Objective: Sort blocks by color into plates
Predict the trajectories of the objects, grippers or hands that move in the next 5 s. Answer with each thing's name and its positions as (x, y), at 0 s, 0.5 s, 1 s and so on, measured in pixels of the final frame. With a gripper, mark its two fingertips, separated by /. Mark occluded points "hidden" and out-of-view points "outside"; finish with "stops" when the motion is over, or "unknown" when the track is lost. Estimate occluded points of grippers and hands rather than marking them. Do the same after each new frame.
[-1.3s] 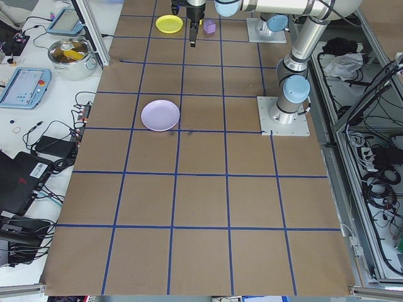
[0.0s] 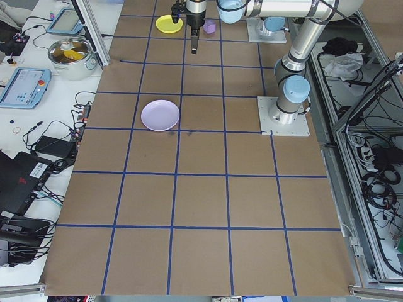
robot's left gripper: (194, 53)/(196, 40) (200, 57)/(201, 45) (200, 59)/(202, 47) (201, 61)/(202, 49) (198, 62)/(200, 50) (196, 62)/(198, 50) (197, 59)/(198, 47) (199, 58)/(200, 46) stops
robot's right gripper: outside outside (199, 14)/(199, 7) (201, 20)/(201, 16) (198, 12)/(198, 9) (184, 8)/(183, 4) (176, 19)/(175, 12) (176, 17)/(175, 9) (196, 16)/(194, 9) (214, 18)/(209, 11) (216, 29)/(212, 24)

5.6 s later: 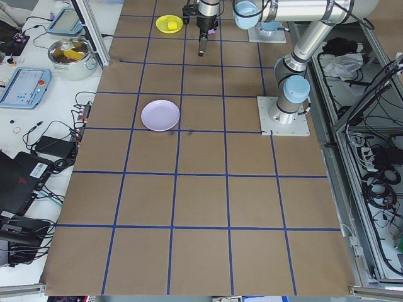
purple block: (210, 26) (205, 38) (201, 50) (200, 63) (199, 74) stops
robot's left gripper: (200, 55)/(201, 43) (200, 56)/(201, 44) (199, 59)/(200, 47) (198, 60)/(200, 47) (199, 60)/(200, 48) (199, 61)/(200, 49) (196, 60)/(198, 48) (194, 65)/(198, 55) (195, 73)/(198, 63) (196, 77)/(200, 67) (200, 74)/(200, 74)
robot's right gripper: (214, 30)/(213, 28) (207, 32)/(206, 29) (206, 52)/(205, 47) (205, 71)/(203, 63) (202, 69)/(200, 59) (198, 39)/(198, 29) (193, 1)/outside outside outside outside outside

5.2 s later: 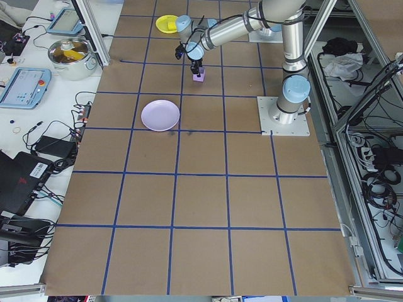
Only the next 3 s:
purple block: (198, 74) (182, 76) (167, 78) (161, 94) (156, 111) (154, 117) (154, 117)
robot's left gripper: (200, 74)/(200, 74) (192, 68)/(192, 68) (167, 78)/(167, 78) (158, 98)/(159, 95) (154, 106)/(160, 94) (157, 102)/(162, 89) (165, 73)/(168, 61)

